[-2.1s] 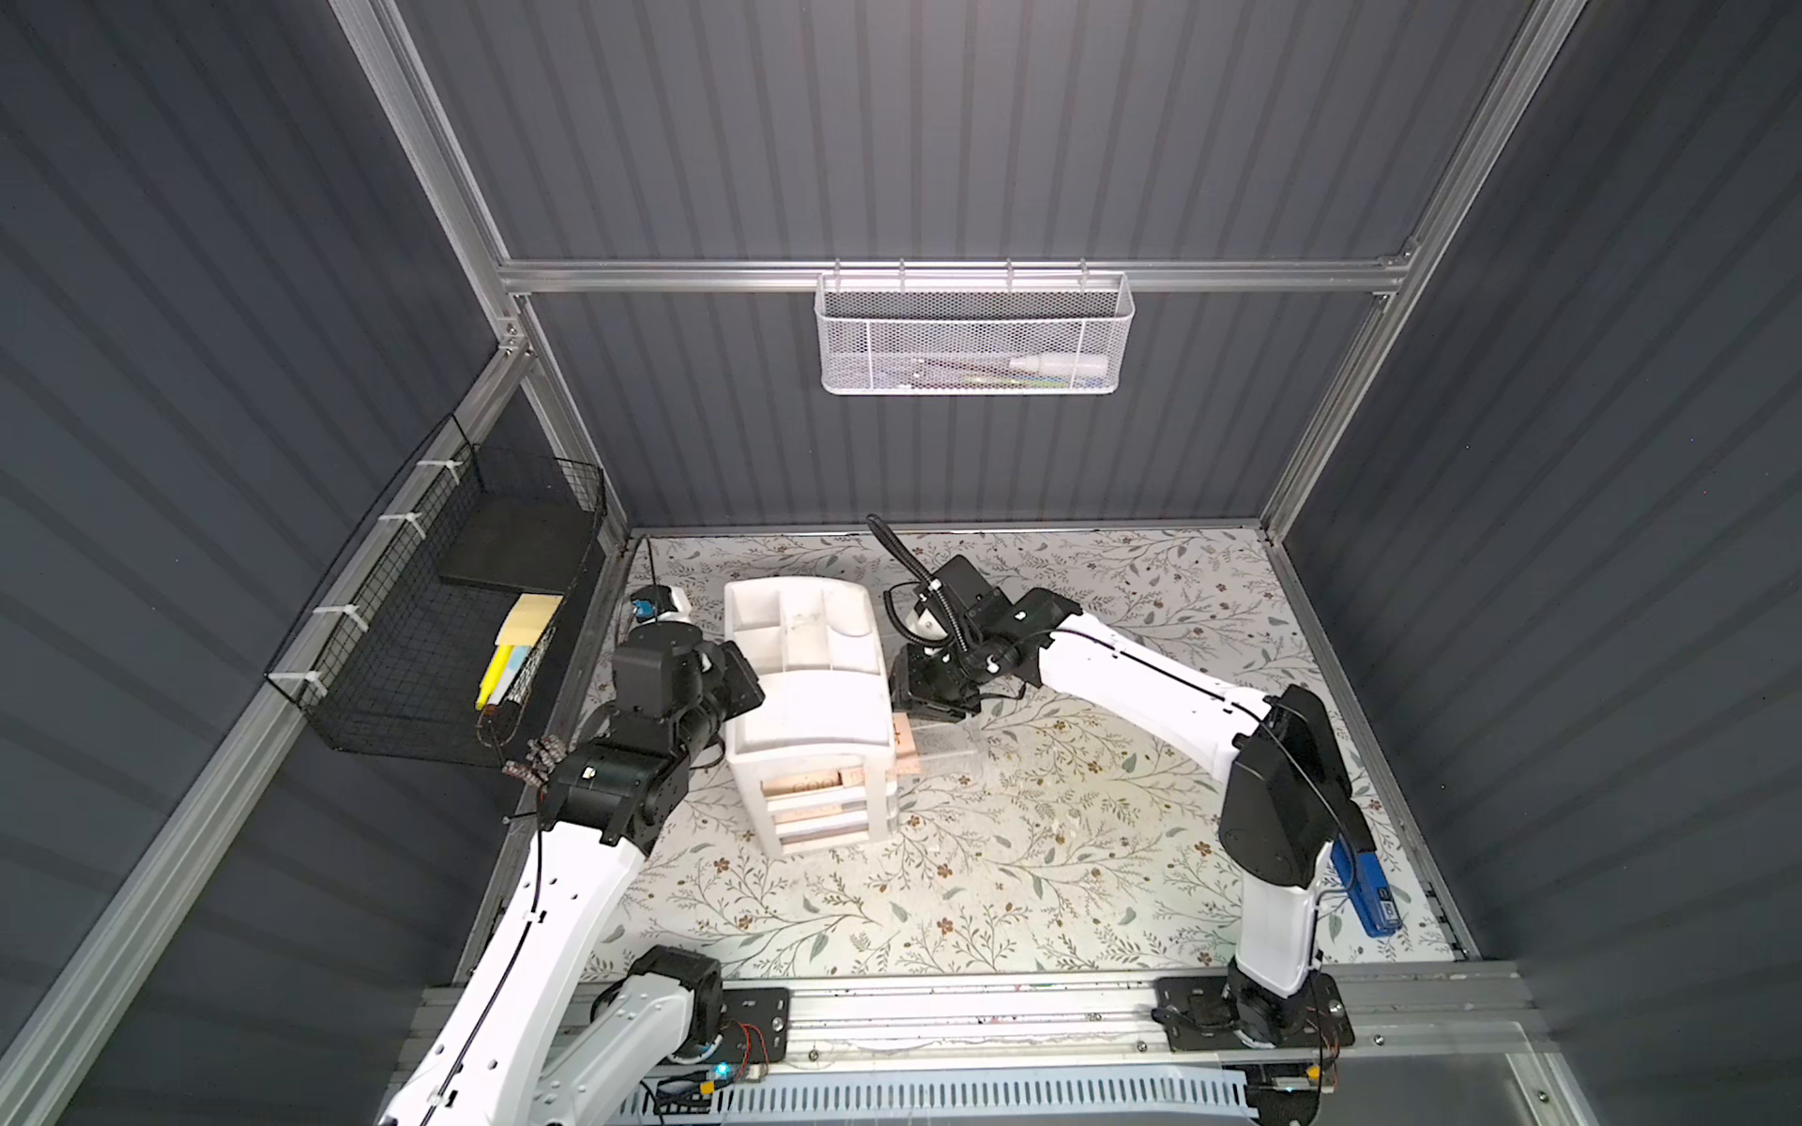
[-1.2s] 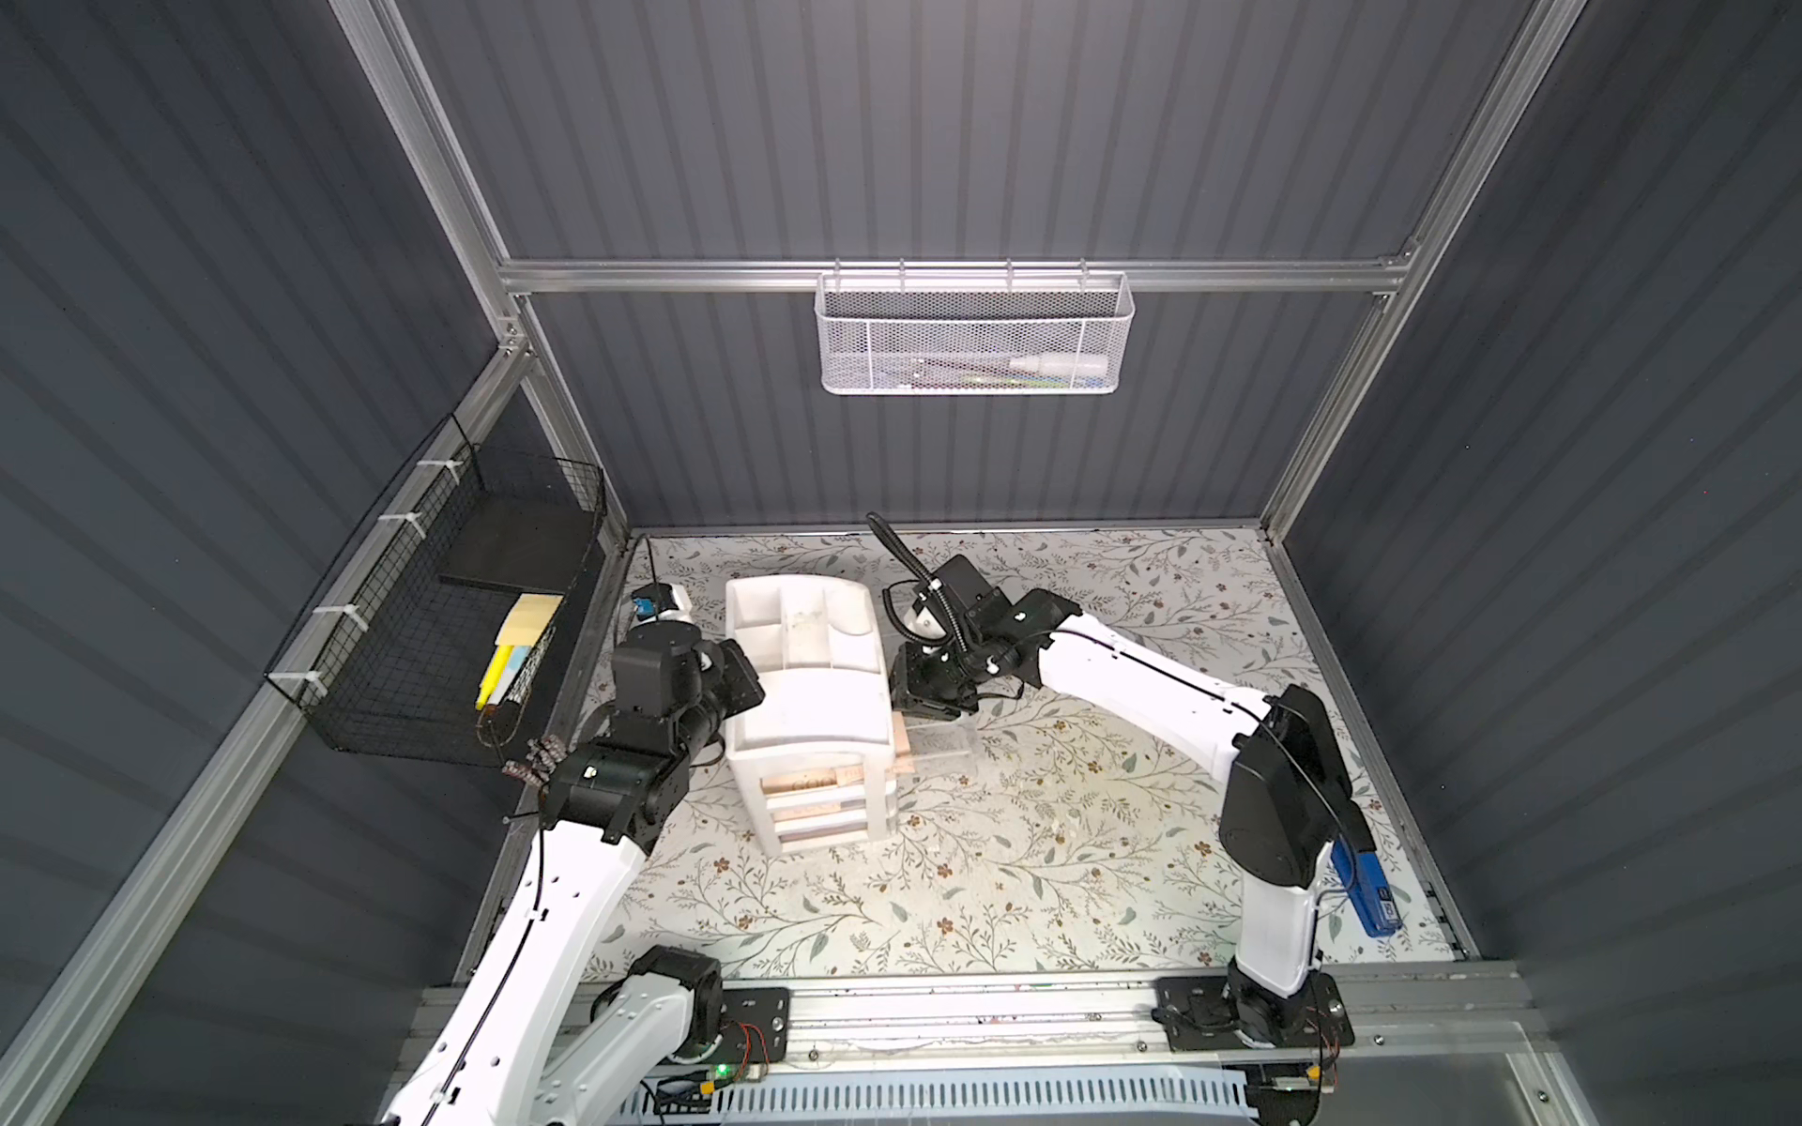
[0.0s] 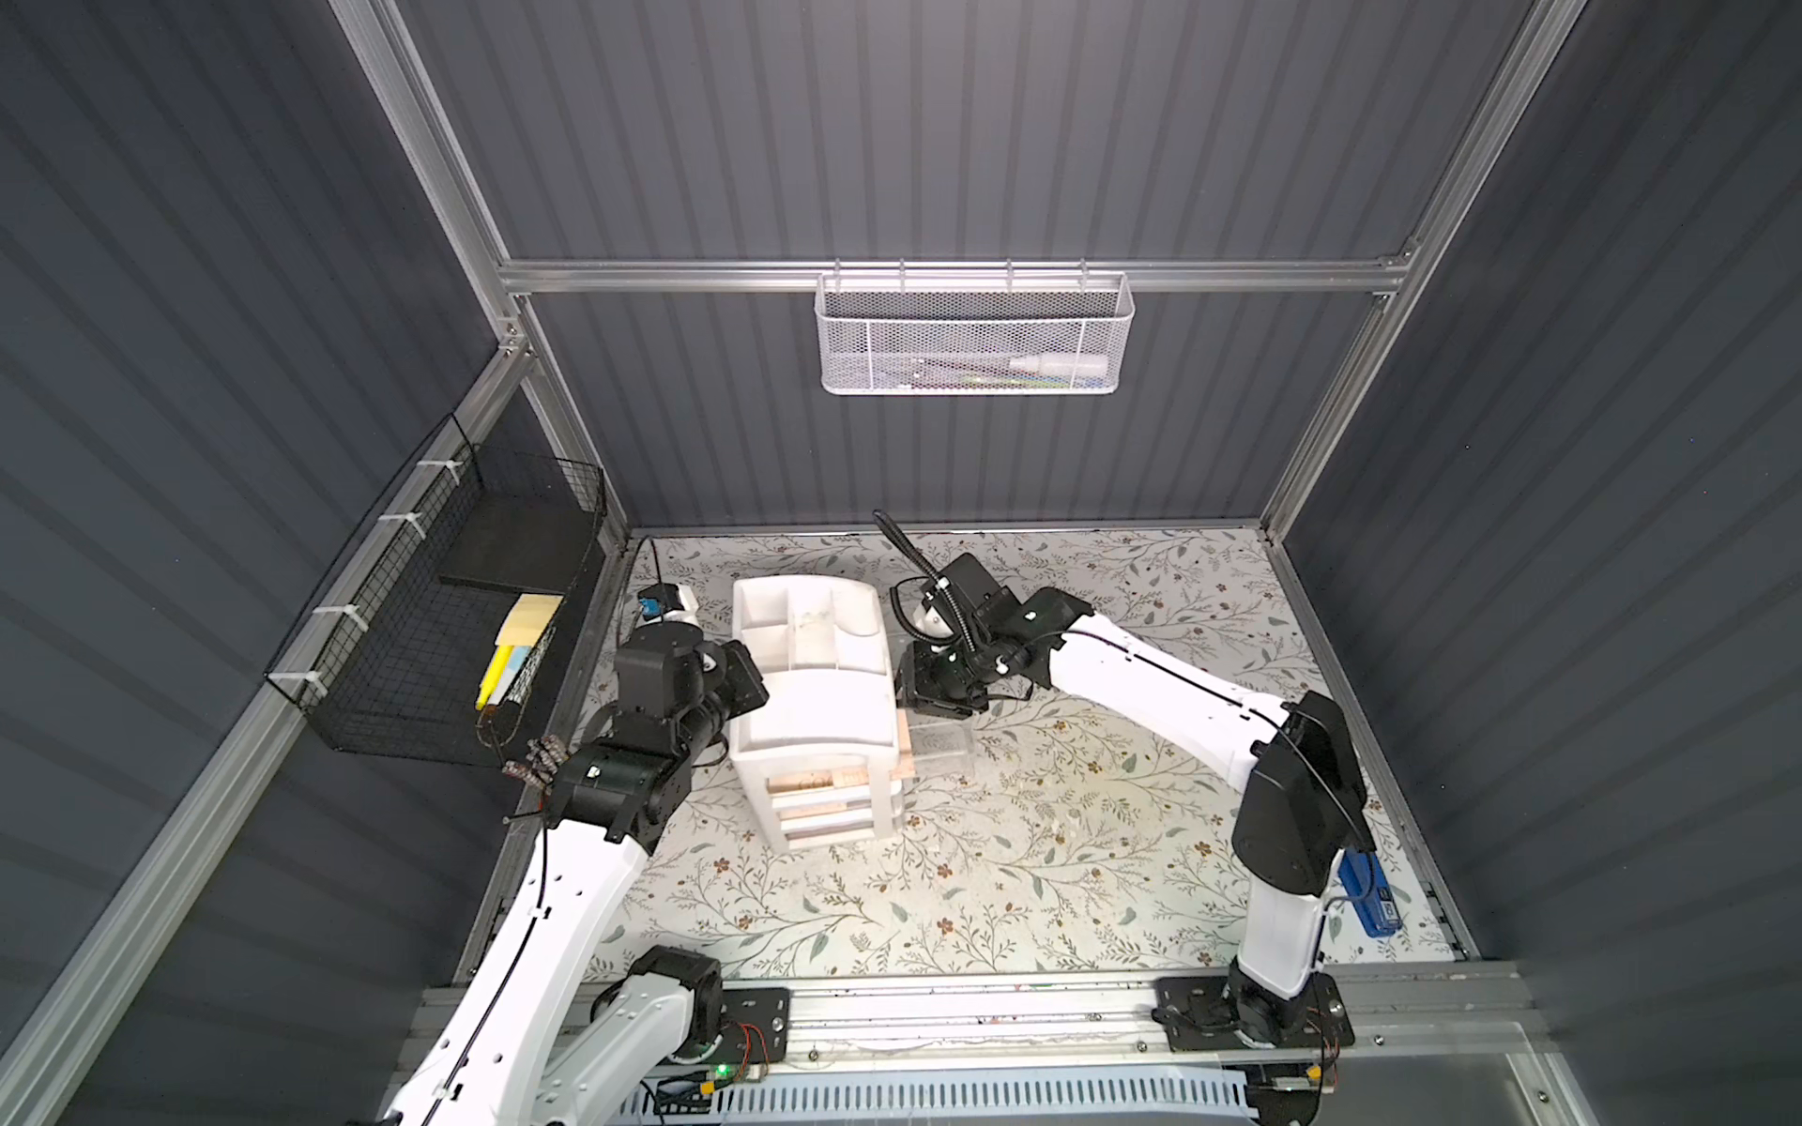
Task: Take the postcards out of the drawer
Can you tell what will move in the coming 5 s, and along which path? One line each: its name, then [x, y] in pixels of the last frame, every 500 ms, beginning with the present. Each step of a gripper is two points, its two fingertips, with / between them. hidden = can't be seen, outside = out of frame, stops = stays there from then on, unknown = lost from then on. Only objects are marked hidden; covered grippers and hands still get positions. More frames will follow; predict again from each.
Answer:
clear plastic drawer: [909, 695] [915, 698] [926, 701] [936, 701] [946, 704] [949, 704] [949, 704] [946, 704] [929, 701] stops
robot's right gripper: [883, 702]/[911, 709] [899, 696]/[934, 699] [911, 694]/[949, 696] [926, 695]/[965, 697] [946, 687]/[987, 690] [936, 685]/[976, 688] [909, 710]/[949, 714] [903, 712]/[943, 717] [890, 705]/[925, 713] stops

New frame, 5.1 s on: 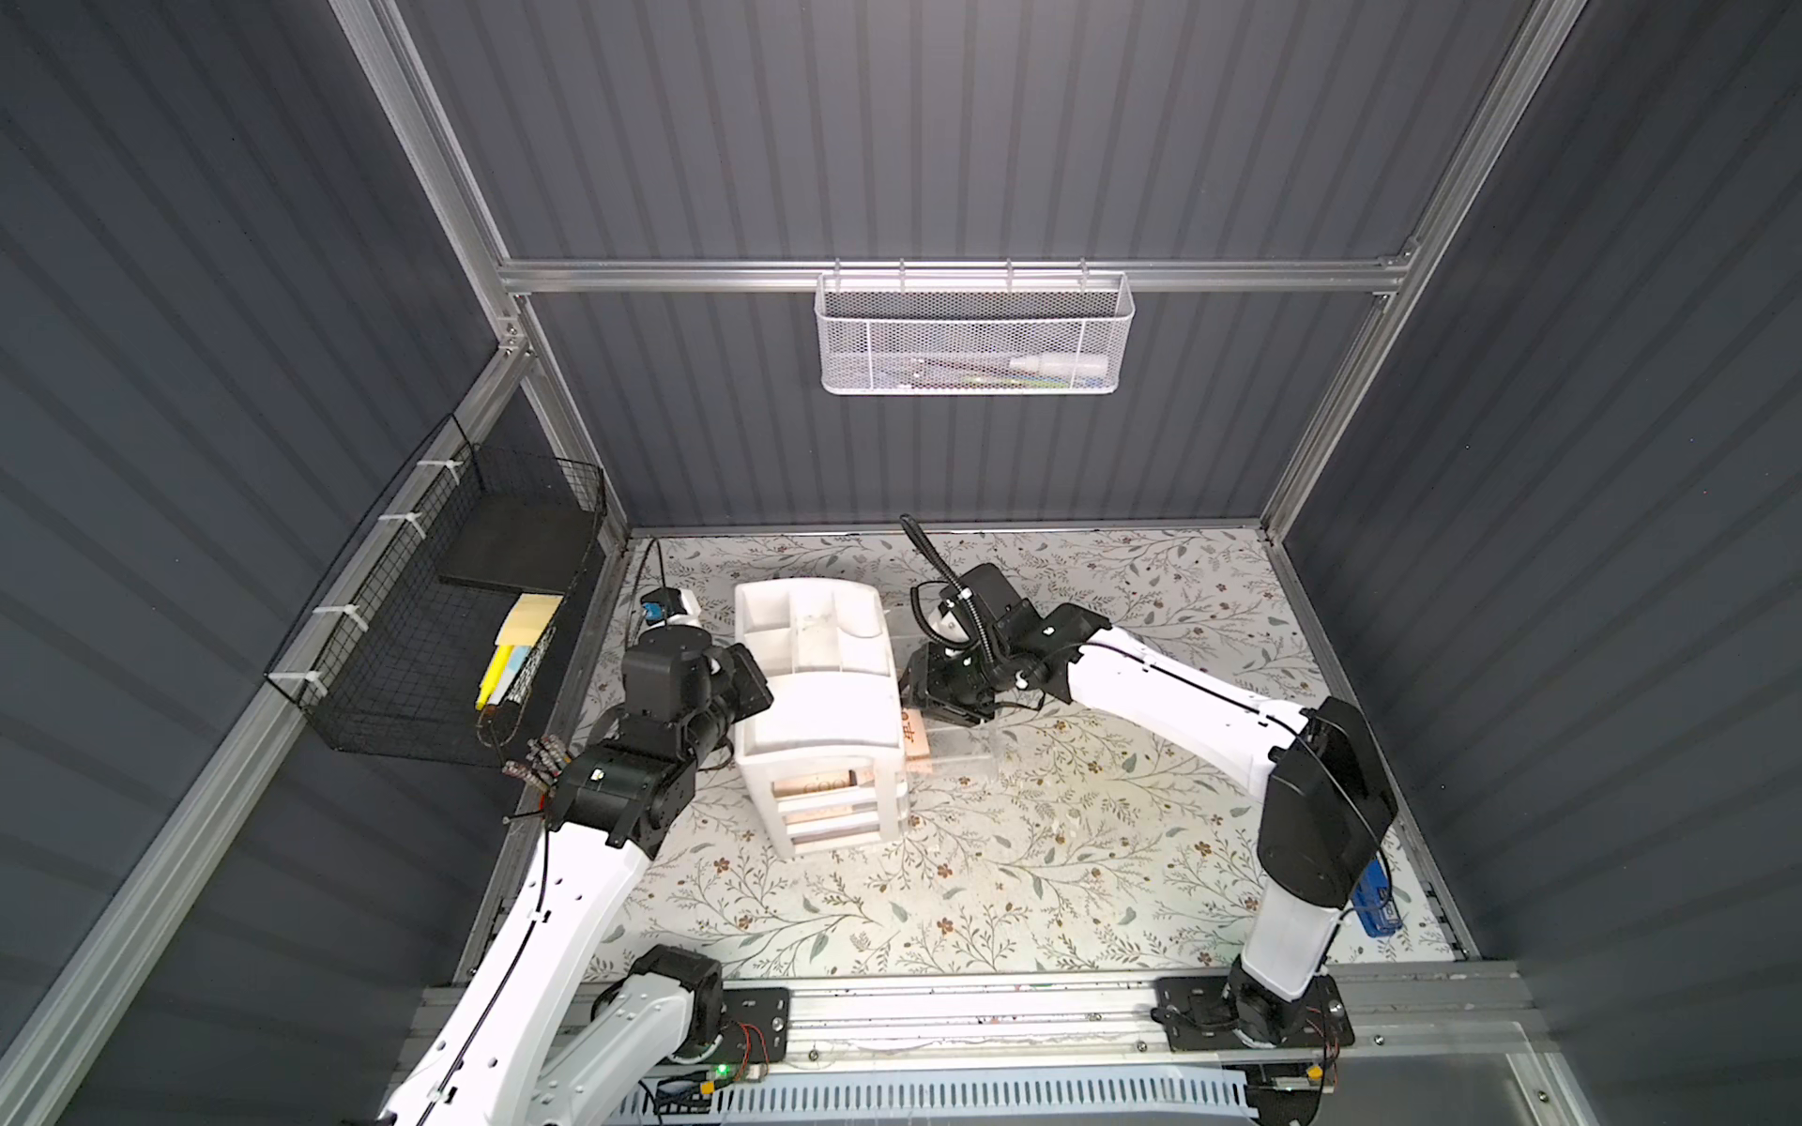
peach postcard with bold red characters: [895, 721] [893, 720] [897, 715] [904, 708] [916, 691] [984, 663] [1085, 632] [1096, 643] [1099, 658] [1101, 672] [1101, 676]
robot's right gripper: [888, 701]/[919, 712] [890, 699]/[919, 711] [892, 697]/[917, 708] [892, 699]/[900, 702] [911, 686]/[913, 687] [989, 626]/[990, 627] [1108, 612]/[1110, 614] [1106, 627]/[1108, 628] [1110, 647]/[1112, 648] [1115, 658]/[1124, 664] [1125, 656]/[1142, 666]

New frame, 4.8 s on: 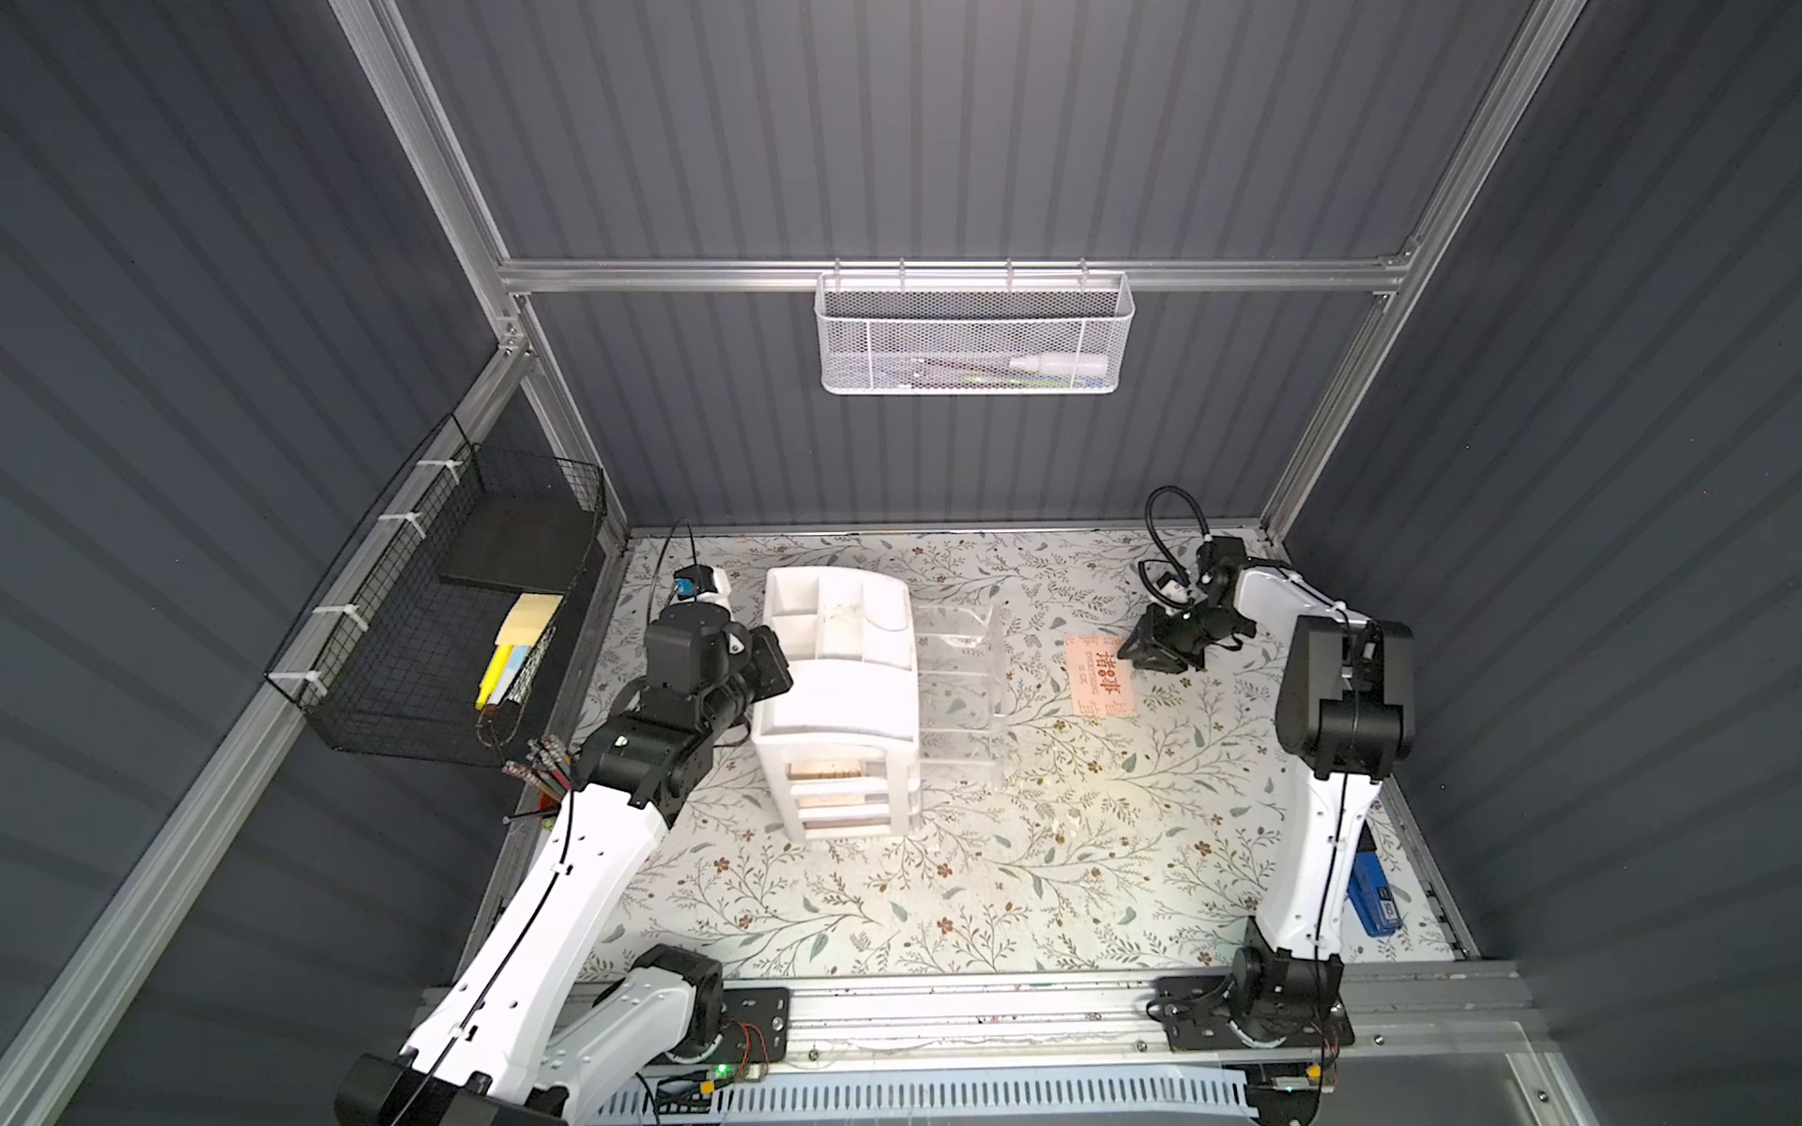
clear plastic drawer: [935, 687] [937, 685] [938, 682] [937, 680] [929, 675] [887, 674] [860, 673] stops
robot's right gripper: [1119, 656]/[1135, 666] [1137, 644]/[1145, 649] [1061, 663]/[1065, 665] [1023, 669]/[1028, 670] [993, 672]/[997, 673] [944, 676]/[948, 677] [923, 676]/[931, 678] [952, 698]/[966, 704] [936, 686]/[952, 700] [929, 678]/[941, 695] [917, 685]/[928, 704]

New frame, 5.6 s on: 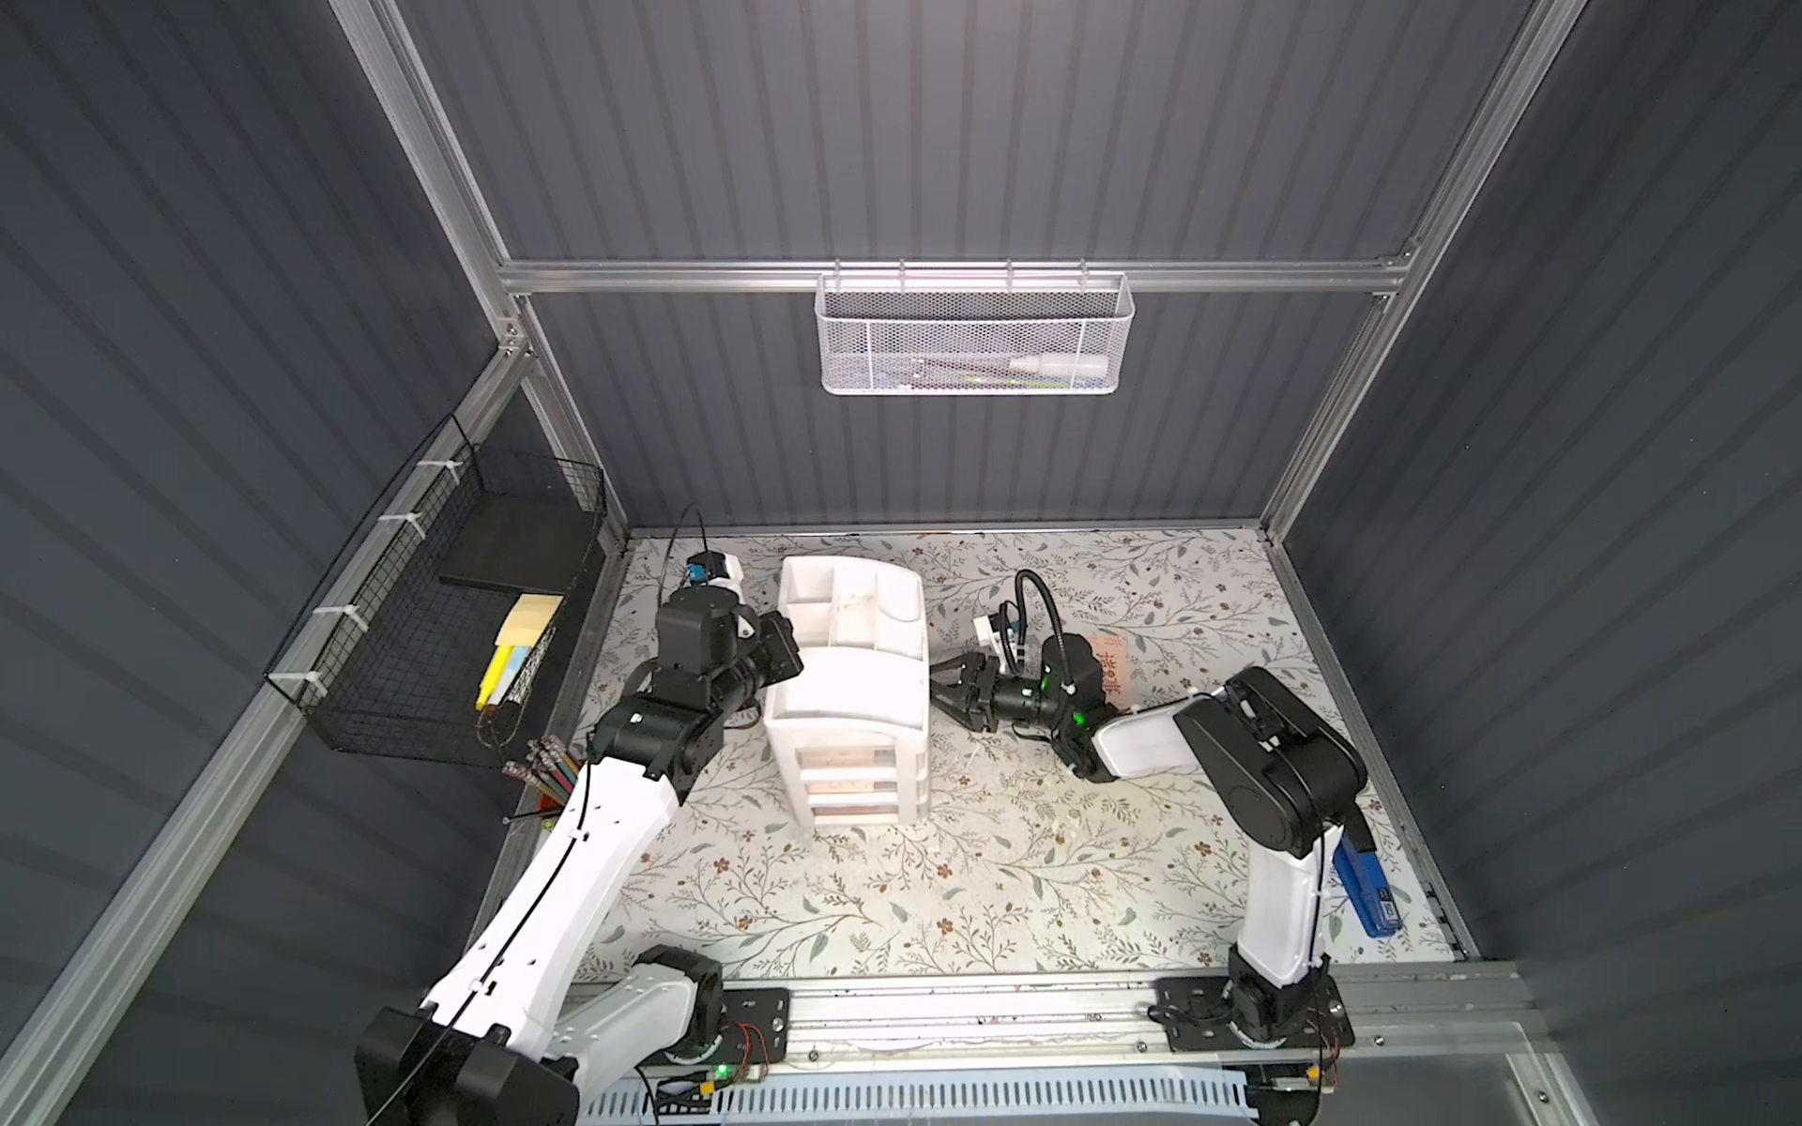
clear plastic drawer: [853, 709] [855, 709] [858, 709] [870, 709] [894, 707] [900, 707] [911, 707] [932, 707] [952, 708] [960, 712] [963, 718]
robot's right gripper: [915, 676]/[923, 695] [915, 674]/[918, 693] [920, 679]/[922, 698] [936, 680]/[938, 700] [963, 676]/[964, 696] [963, 685]/[964, 698] [967, 686]/[968, 697] [996, 686]/[999, 698] [1018, 695]/[1022, 706] [1026, 700]/[1029, 711] [1030, 706]/[1034, 717]

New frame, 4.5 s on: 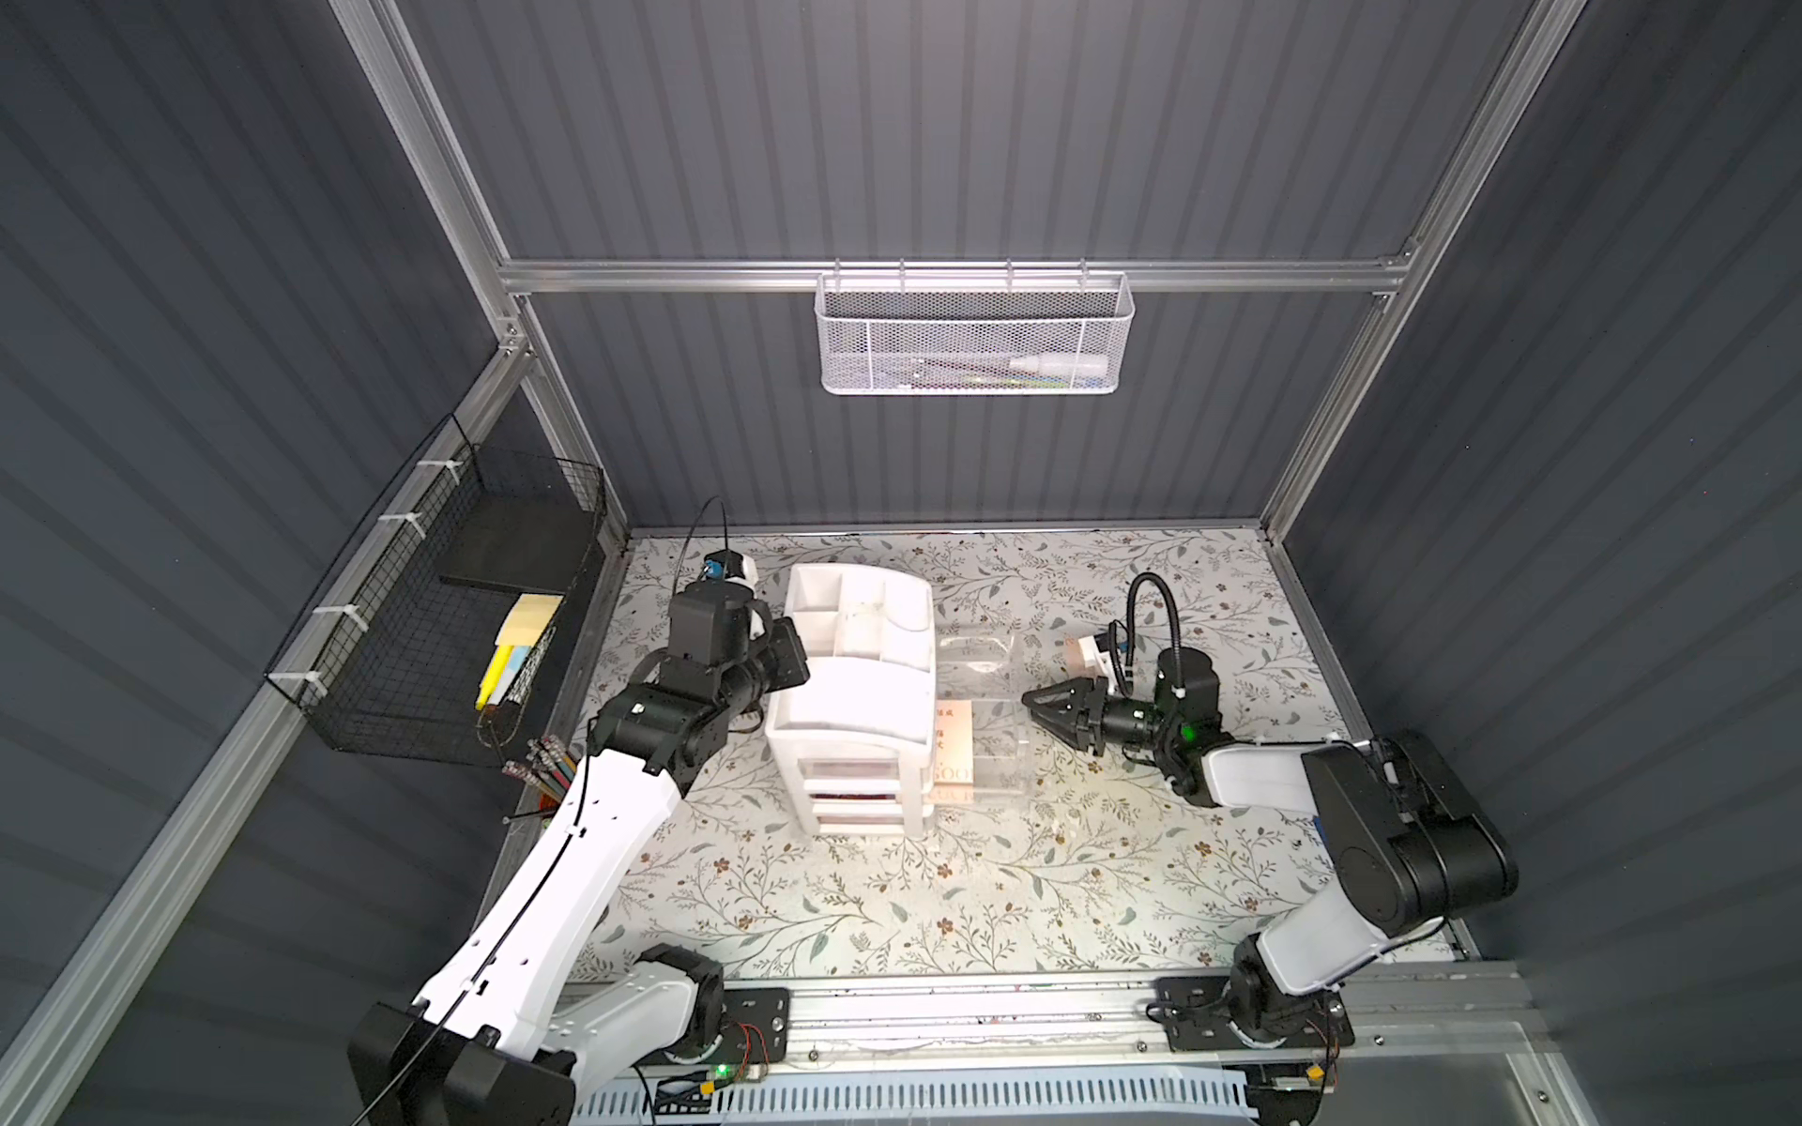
robot's right gripper: [1026, 700]/[1029, 711] [1030, 706]/[1034, 717] [1041, 711]/[1050, 726] [1017, 656]/[1037, 666] [959, 694]/[989, 701] [944, 714]/[976, 720] [939, 721]/[972, 727] [930, 720]/[960, 726] [930, 714]/[952, 719] stops

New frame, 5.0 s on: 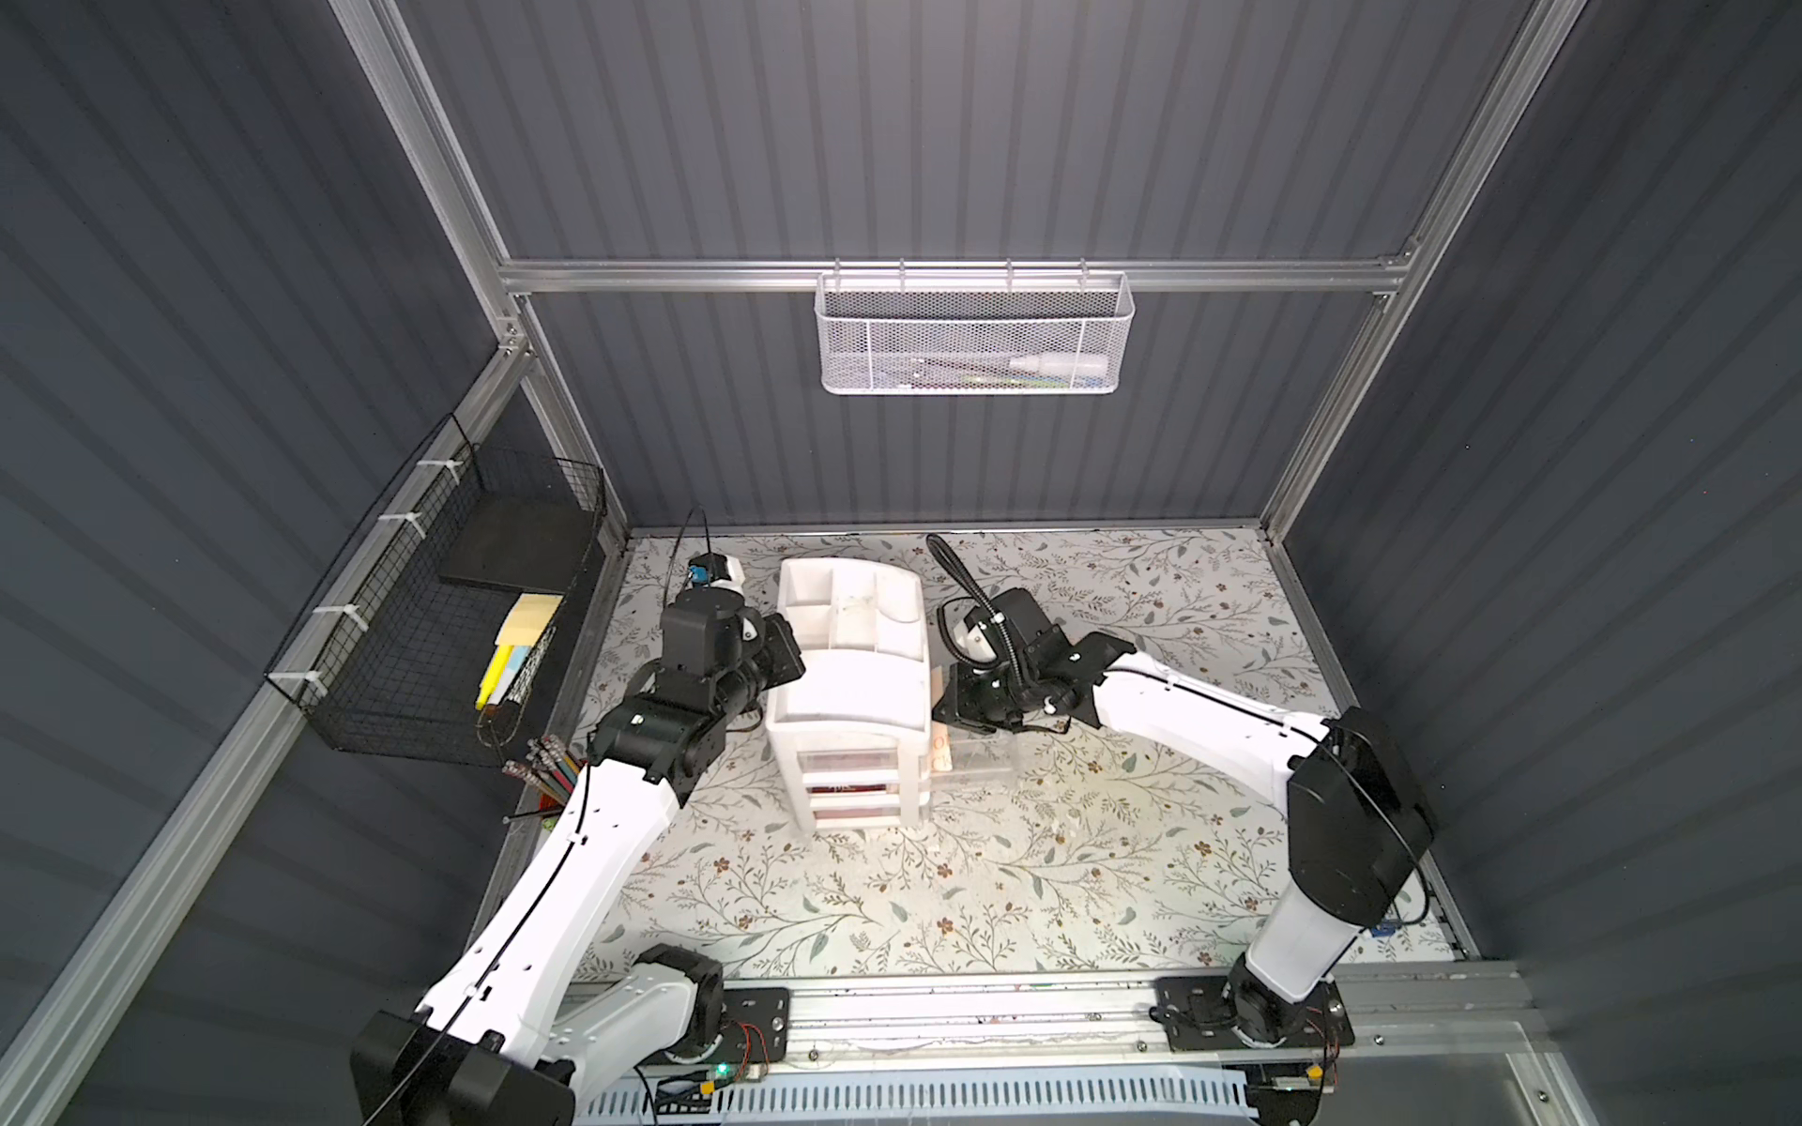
peach postcard with small red print: [929, 723] [938, 715] [952, 701] [1032, 661] [1063, 660] [1051, 677] [1036, 681] stops
robot's right gripper: [933, 715]/[939, 716] [944, 704]/[947, 705] [964, 686]/[967, 687] [1047, 636]/[1049, 637] [1090, 637]/[1092, 638] [1064, 665]/[1065, 666] [1049, 673]/[1051, 674] [1047, 681]/[1053, 685] [1051, 678]/[1063, 685] [1065, 658]/[1076, 664] [1051, 682]/[1056, 685]

